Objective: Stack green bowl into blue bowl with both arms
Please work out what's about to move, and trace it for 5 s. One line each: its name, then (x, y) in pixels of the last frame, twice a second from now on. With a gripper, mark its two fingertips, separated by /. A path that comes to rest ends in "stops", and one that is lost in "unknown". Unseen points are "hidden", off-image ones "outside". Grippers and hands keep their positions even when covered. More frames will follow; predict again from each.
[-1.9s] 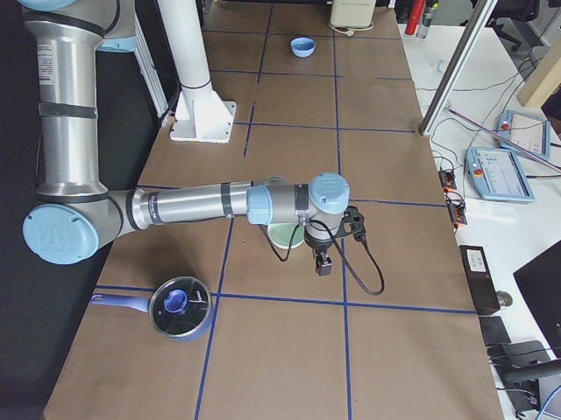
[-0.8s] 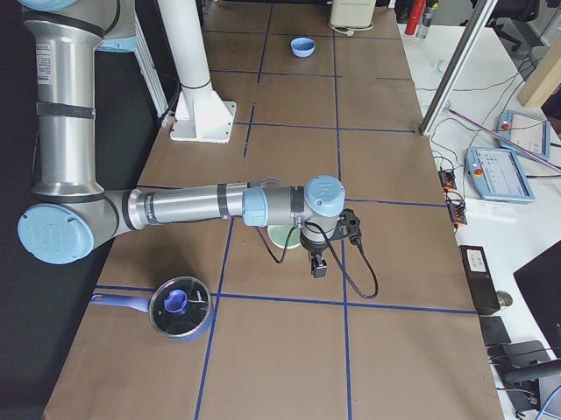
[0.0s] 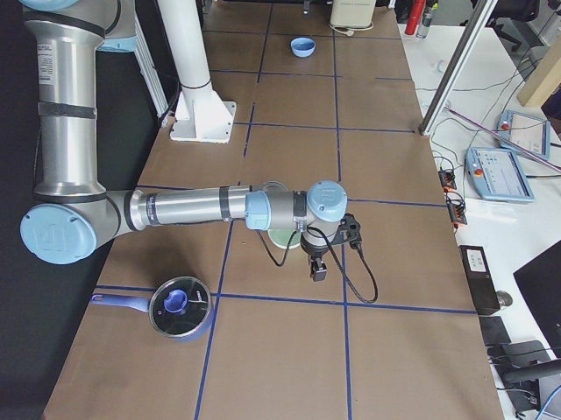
blue bowl: (302, 47) (306, 50) (311, 54) (317, 58) (313, 89) (308, 110) (305, 116) stops
robot's left gripper: (303, 18)/(302, 23) (303, 39)/(302, 44) (303, 47)/(302, 50) (312, 57)/(312, 57) (310, 92)/(310, 93) (302, 111)/(302, 111) (300, 115)/(300, 115) (301, 114)/(302, 116) (309, 95)/(311, 99) (310, 92)/(314, 96) (311, 93)/(315, 96)
robot's right gripper: (307, 246)/(314, 275) (307, 248)/(314, 277) (306, 247)/(314, 276) (308, 245)/(315, 273) (307, 243)/(315, 272) (306, 240)/(314, 268) (306, 238)/(314, 266) (310, 236)/(320, 263) (309, 235)/(318, 262) (299, 231)/(303, 257) (291, 241)/(293, 261)

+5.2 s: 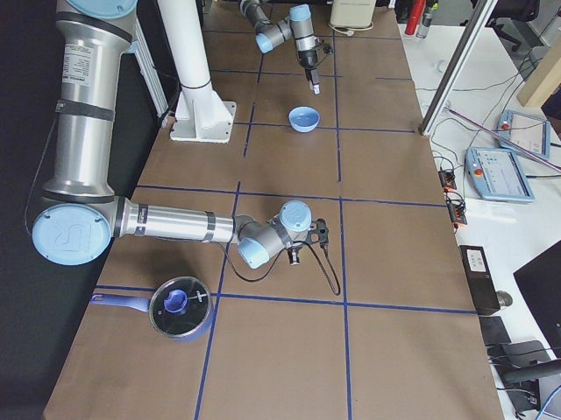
green bowl: hidden hidden (303, 136) (304, 126) (305, 115) stops
robot's left gripper: (311, 92)/(315, 96) (312, 91)/(316, 94) (318, 81)/(322, 83) (320, 75)/(325, 75) (320, 75)/(325, 74) (320, 75)/(325, 74) (320, 75)/(325, 74) (320, 75)/(324, 75) (319, 72)/(324, 72) (319, 55)/(322, 57) (322, 19)/(320, 24)
robot's right gripper: (290, 246)/(291, 257) (295, 225)/(296, 226) (307, 153)/(307, 154) (304, 119)/(304, 120) (302, 120)/(302, 121) (302, 120)/(302, 121) (303, 119)/(303, 120) (303, 113)/(301, 120) (314, 107)/(308, 127) (333, 153)/(332, 177) (333, 212)/(341, 239)

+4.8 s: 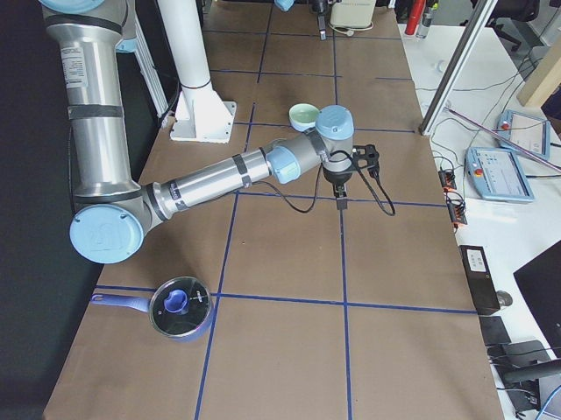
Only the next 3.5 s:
robot's left gripper: (321, 34)/(320, 38) outside/(319, 5) outside outside/(306, 5) outside/(307, 5) outside/(309, 4) outside/(307, 5) (306, 2)/(304, 7)
robot's right gripper: (337, 191)/(343, 217) (319, 247)/(330, 277) (312, 260)/(322, 290) (313, 261)/(323, 290) (313, 258)/(324, 287) (311, 263)/(321, 292) (311, 260)/(321, 289) (313, 257)/(323, 286)

